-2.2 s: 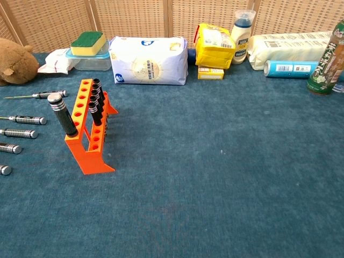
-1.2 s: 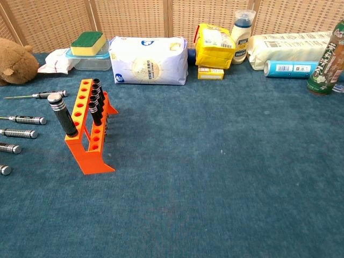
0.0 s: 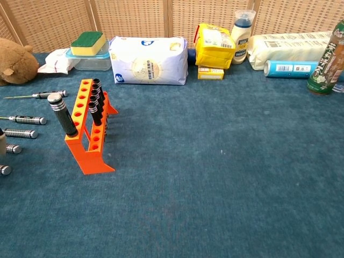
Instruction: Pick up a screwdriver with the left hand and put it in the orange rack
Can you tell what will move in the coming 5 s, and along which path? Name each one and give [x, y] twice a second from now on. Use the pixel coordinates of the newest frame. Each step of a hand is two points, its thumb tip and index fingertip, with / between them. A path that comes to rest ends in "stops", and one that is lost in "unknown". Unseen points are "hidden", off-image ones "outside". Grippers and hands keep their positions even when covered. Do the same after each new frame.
large black-handled screwdriver: [4, 170] [4, 170] [4, 170] [3, 170] hidden hidden hidden [12, 86] [16, 69] [25, 73] [28, 77]
small silver-and-black screwdriver: [9, 148] [9, 148] [9, 148] [10, 148] [10, 145] [12, 141] stops
left robot hand: [0, 172]/[3, 154] [0, 177]/[9, 161] [0, 178]/[11, 163] [0, 178]/[10, 166] [0, 172]/[3, 161] outside outside outside outside outside outside

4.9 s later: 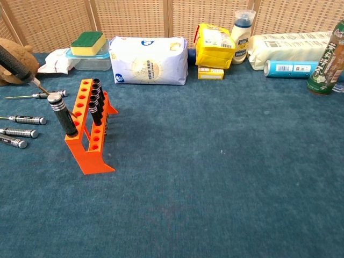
large black-handled screwdriver: [27, 76] [29, 79] [30, 82] [34, 84] [41, 84] [49, 84] [57, 85] [61, 95] [64, 102] [65, 106] [65, 106]
left robot hand: outside [0, 49]/[0, 29] [0, 53]/[0, 37] [1, 56]/[4, 42] [8, 58]/[16, 45] [21, 60]/[32, 47] [36, 62]/[47, 50] [42, 74]/[54, 63] [46, 83]/[58, 73] [48, 89]/[60, 80] [48, 89]/[61, 80]

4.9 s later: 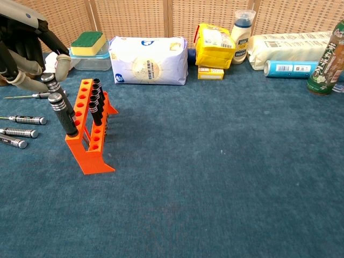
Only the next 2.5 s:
large black-handled screwdriver: [65, 106] [66, 106] [68, 109] [68, 113] [71, 113] [71, 113]
left robot hand: [48, 89]/[60, 80] [49, 88]/[63, 82] [50, 88]/[66, 84] [38, 78]/[57, 75] [32, 66]/[57, 60] outside

